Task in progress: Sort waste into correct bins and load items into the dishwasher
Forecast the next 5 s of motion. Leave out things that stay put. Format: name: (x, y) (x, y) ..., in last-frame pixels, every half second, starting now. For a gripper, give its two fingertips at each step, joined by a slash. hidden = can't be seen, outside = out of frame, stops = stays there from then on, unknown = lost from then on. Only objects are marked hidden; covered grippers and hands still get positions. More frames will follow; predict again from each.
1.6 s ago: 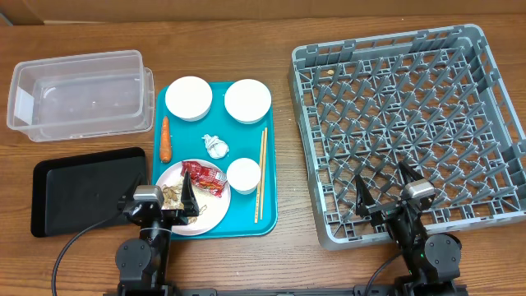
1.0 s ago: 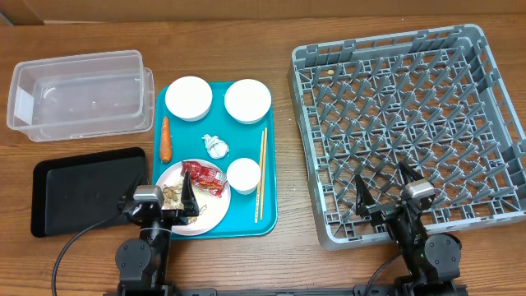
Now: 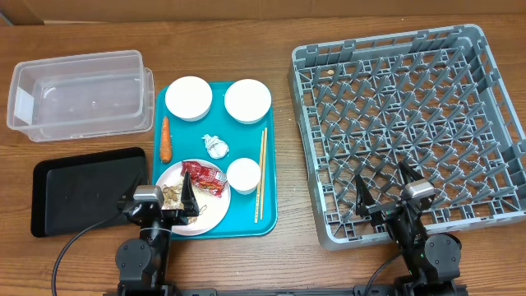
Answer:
crumpled white napkin: (216, 146) (216, 146) (216, 146) (216, 146) (218, 147) (220, 148) hidden hidden (84, 114) stops
red snack wrapper: (204, 178) (204, 178) (204, 178) (204, 178) (204, 178) (204, 178) (204, 178) (204, 178) (204, 178) (204, 178) (180, 152)
robot's left gripper: (144, 175)/(187, 173) (144, 175)/(187, 174) (139, 171)/(184, 167) (158, 141)/(199, 136) (196, 143)/(227, 136) (216, 143)/(216, 143) (127, 77)/(128, 77) (160, 146)/(171, 141) (179, 175)/(193, 169) (183, 176)/(191, 172) (174, 156)/(174, 156)
robot's right gripper: (357, 175)/(399, 164) (360, 175)/(399, 167) (367, 162)/(409, 160) (361, 153)/(403, 154) (359, 154)/(400, 155) (359, 154)/(400, 155) (359, 156)/(400, 157) (359, 158)/(400, 159) (359, 162)/(400, 163) stops

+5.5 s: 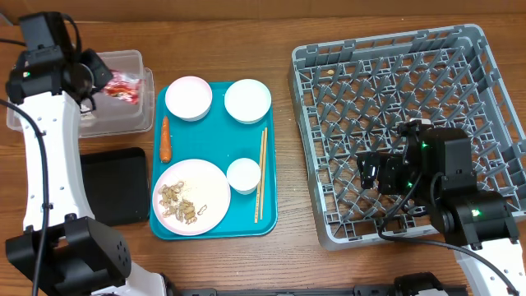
red snack wrapper: (120, 86) (116, 108) stops
white cup: (244, 176) (244, 176) (244, 176) (246, 169) (259, 140) (272, 111) (297, 125) (308, 127) stops
robot's left gripper: (89, 81)/(95, 77) (120, 119)/(157, 96) (205, 165)/(235, 161) (225, 172)/(227, 172) (230, 138)/(231, 138) (253, 118)/(253, 118) (279, 132)/(279, 132) (288, 133)/(288, 133) (288, 134)/(288, 134) (287, 133)/(289, 130) (266, 133)/(275, 127)
robot's right gripper: (359, 162)/(400, 164) (359, 163)/(400, 164) (359, 164)/(401, 165) (359, 164)/(401, 165) (363, 140)/(404, 143) (312, 154)/(323, 132) (313, 156)/(318, 129) (312, 150)/(322, 124) (313, 149)/(317, 120) (314, 145)/(317, 125) (316, 137)/(325, 125)

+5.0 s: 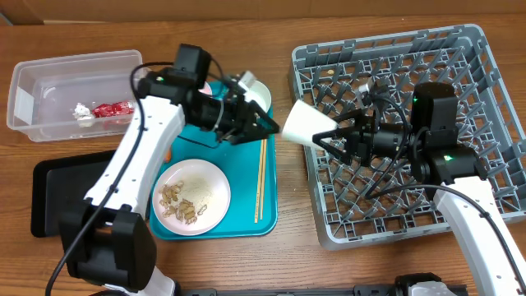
white cup: (309, 126) (407, 110) (471, 146) (480, 168) (478, 173) stops
robot's left gripper: (266, 133)/(275, 127) (204, 139)/(218, 133) (200, 140)/(215, 135) (199, 141)/(216, 135) (198, 133)/(215, 127) (194, 133)/(214, 128) (158, 146)/(179, 138) (153, 144)/(174, 136) stops
robot's right gripper: (316, 137)/(325, 125) (410, 122)/(433, 130) (478, 156)/(499, 175) (472, 154)/(506, 186) (446, 134)/(472, 161) (323, 118)/(356, 112) (266, 96)/(297, 87) (255, 104)/(281, 98) (260, 113)/(273, 110) (269, 94)/(269, 94) (266, 92)/(278, 90)

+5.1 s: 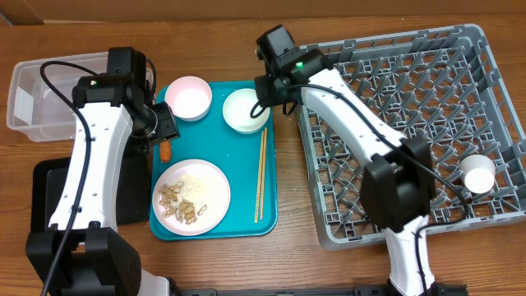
white bowl: (246, 111) (248, 116) (344, 96) (500, 59) (502, 77) (480, 85) (471, 84) (461, 84) (448, 84) (444, 84) (438, 84)
robot's right gripper: (264, 98)/(276, 96) (270, 113)/(271, 113) (319, 63)/(319, 63) (502, 76)/(502, 76) (500, 91)/(500, 91) (486, 101)/(486, 101) (473, 98)/(473, 98) (467, 96)/(467, 97) (451, 94)/(451, 94) (455, 92)/(455, 92) (451, 98)/(451, 98)

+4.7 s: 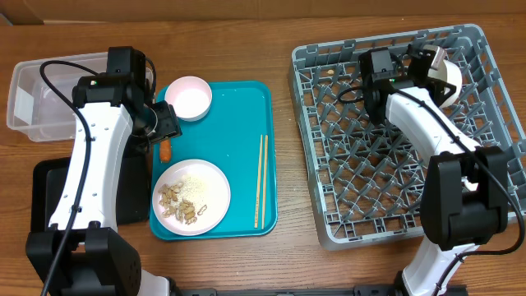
white bowl: (445, 84) (433, 85) (409, 102) (406, 106) stops
pink bowl: (189, 99) (189, 99) (189, 99) (189, 99) (189, 99) (192, 113) (207, 133) (229, 146) (237, 150) stops
robot's left gripper: (150, 144)/(176, 133) (150, 143)/(176, 133) (150, 144)/(177, 133) (153, 129)/(179, 118) (194, 110)/(217, 107) (206, 120)/(207, 120) (240, 140)/(241, 140) (241, 150)/(255, 149) (146, 124)/(164, 117) (118, 133)/(136, 123) (119, 132)/(136, 123)
robot's right gripper: (452, 95)/(452, 95) (437, 97)/(441, 98) (392, 107)/(427, 107) (303, 106)/(340, 102) (299, 132)/(333, 127) (300, 134)/(334, 129) (300, 134)/(334, 129) (298, 133)/(336, 128) (277, 142)/(310, 135) (241, 145)/(272, 136) (259, 144)/(260, 144)

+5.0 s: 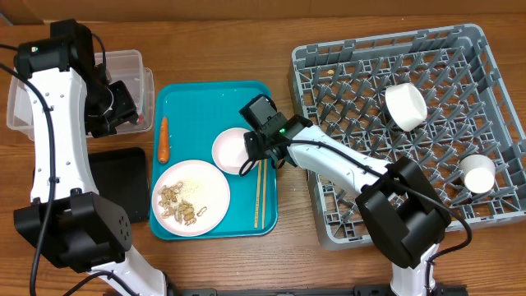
pink bowl: (235, 150) (313, 108) (391, 66) (404, 60) (374, 79) (361, 86) stops
pink plate with food scraps: (192, 197) (192, 197) (192, 197) (192, 197) (192, 197) (192, 197) (192, 197) (192, 197) (192, 198) (192, 193) (192, 177)
robot's left gripper: (119, 132)/(136, 123) (119, 133)/(136, 123) (119, 132)/(136, 122) (122, 130)/(139, 121) (122, 130)/(140, 120) (122, 132)/(140, 122) (177, 159)/(196, 154) (227, 208)/(245, 209) (220, 210)/(236, 210) (225, 203)/(227, 203) (231, 176)/(231, 176)
robot's right gripper: (259, 144)/(260, 144) (289, 100)/(289, 100) (443, 51)/(443, 51) (402, 72)/(403, 72) (365, 93)/(387, 86) (328, 99)/(369, 98) (307, 135)/(348, 133) (351, 132)/(394, 136) stops

